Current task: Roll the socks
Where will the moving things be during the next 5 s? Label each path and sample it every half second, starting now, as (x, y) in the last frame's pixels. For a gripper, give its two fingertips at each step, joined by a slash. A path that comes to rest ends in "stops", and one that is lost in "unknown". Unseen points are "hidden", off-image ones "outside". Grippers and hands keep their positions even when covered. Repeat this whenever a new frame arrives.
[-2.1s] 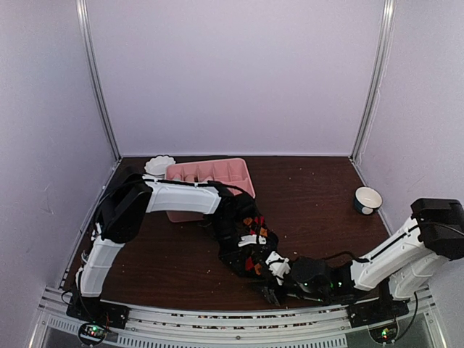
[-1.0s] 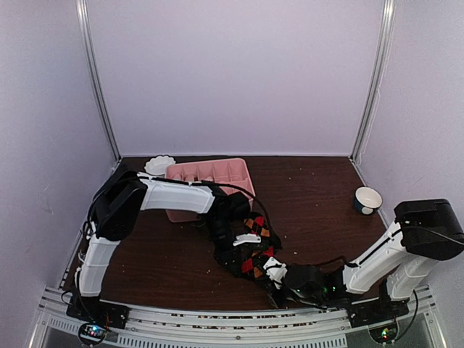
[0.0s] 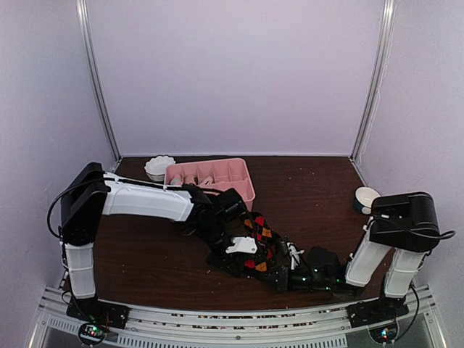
robot's right gripper: (260, 278)/(260, 278) (252, 279)/(252, 279) (253, 281)/(253, 281) (255, 282)/(255, 282) (275, 278)/(283, 275) (301, 255)/(327, 250) (278, 271)/(294, 257) (248, 277)/(255, 269) (252, 281)/(257, 276) (258, 284)/(269, 272) (252, 291)/(259, 275)

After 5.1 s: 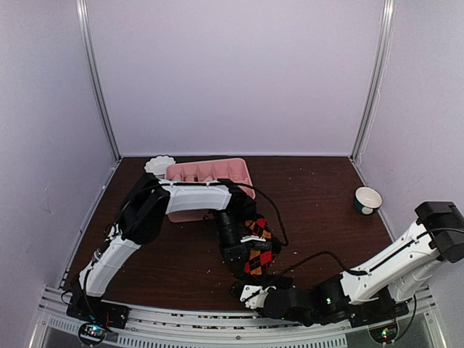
robot's left gripper: (240, 277)/(240, 277) (240, 277)/(240, 277) (239, 277)/(239, 277) (239, 276)/(239, 277) (226, 255)/(225, 260) (232, 271)/(227, 278) (243, 271)/(238, 278) (243, 268)/(238, 276) (244, 271)/(243, 272) (235, 274)/(234, 275) (235, 276)/(235, 277)
robot's right gripper: (249, 292)/(254, 276) (250, 288)/(251, 280) (250, 285)/(252, 278) (249, 281)/(249, 280) (248, 283)/(249, 283) (250, 282)/(250, 282) (250, 282)/(250, 282) (250, 282)/(251, 282) (252, 282)/(254, 280) (273, 281)/(281, 274) (295, 265)/(318, 254)

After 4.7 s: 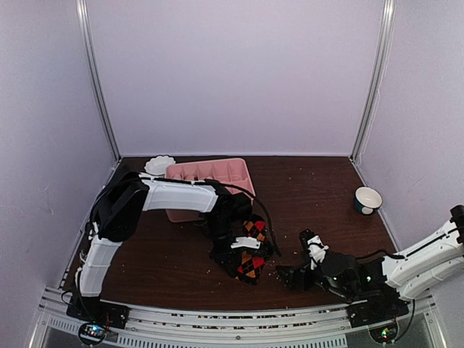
robot's left gripper: (234, 276)/(234, 276) (236, 276)/(236, 276) (237, 276)/(237, 277) (236, 276)/(237, 277) (233, 273)/(233, 278) (224, 220)/(225, 243) (233, 267)/(221, 286) (243, 265)/(233, 279) (247, 259)/(237, 275) (243, 268)/(235, 278) (242, 270)/(236, 278)
robot's right gripper: (277, 268)/(300, 254) (282, 281)/(300, 262) (248, 288)/(252, 278) (246, 278)/(246, 277) (247, 280)/(247, 280) (250, 282)/(250, 282) (251, 277)/(251, 277) stops

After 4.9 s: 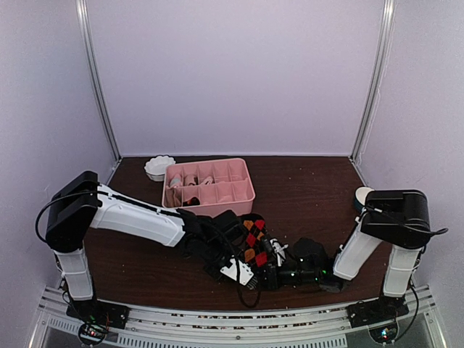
robot's left gripper: (242, 270)/(235, 278) (244, 274)/(243, 275) (239, 267)/(238, 268) (232, 278)/(232, 278) (234, 280)/(234, 280) (234, 280)/(234, 280) (235, 281)/(234, 281) (235, 281)/(234, 282) (236, 265)/(227, 278) (228, 235)/(224, 259) (235, 266)/(224, 286)
robot's right gripper: (250, 276)/(250, 276) (251, 277)/(251, 277) (267, 270)/(272, 268) (287, 252)/(310, 242) (293, 270)/(311, 256) (254, 302)/(261, 283) (244, 293)/(246, 282) (243, 286)/(244, 281) (246, 286)/(246, 286) (249, 285)/(249, 285) (249, 279)/(249, 279)

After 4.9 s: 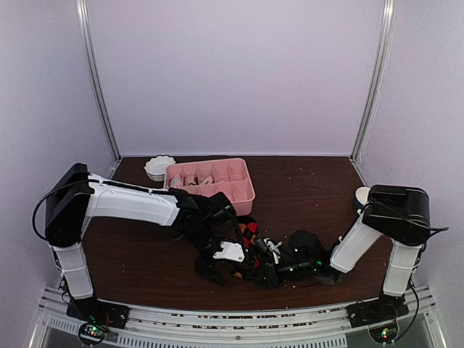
black argyle socks: (248, 252) (248, 250) (248, 250) (248, 250) (243, 251) (242, 251) stops
robot's left gripper: (234, 264)/(223, 284) (243, 266)/(236, 280) (241, 272)/(239, 275) (242, 274)/(241, 275) (235, 276)/(235, 277) (232, 278)/(232, 278) (231, 277)/(231, 277) (230, 276)/(230, 277) (225, 236)/(221, 258) (206, 225)/(205, 249) (227, 264)/(216, 282)
robot's right gripper: (249, 280)/(249, 280) (249, 277)/(249, 277) (249, 278)/(249, 278) (257, 273)/(264, 270) (280, 274)/(303, 260) (272, 284)/(292, 261) (237, 289)/(242, 275) (237, 280)/(238, 279) (233, 284)/(234, 283) (236, 282)/(236, 281) (238, 279)/(238, 279)

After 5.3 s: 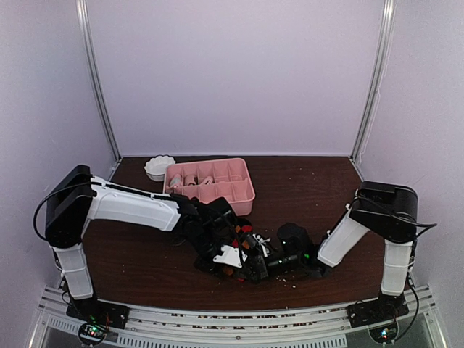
black argyle socks: (239, 251) (239, 250) (234, 247) (232, 250) (231, 251) stops
robot's left gripper: (231, 266)/(224, 279) (231, 273)/(230, 275) (229, 268)/(229, 269) (225, 273)/(225, 274) (224, 278)/(223, 279) (223, 278)/(222, 279) (217, 262)/(208, 277) (209, 223)/(210, 246) (214, 258)/(205, 279) (220, 266)/(214, 280) (221, 268)/(217, 275)
robot's right gripper: (238, 279)/(238, 279) (238, 278)/(240, 278) (256, 273)/(263, 270) (279, 259)/(305, 249) (241, 286)/(248, 271) (231, 280)/(232, 276) (228, 281)/(228, 280) (227, 281)/(227, 280) (230, 278)/(231, 278) stops

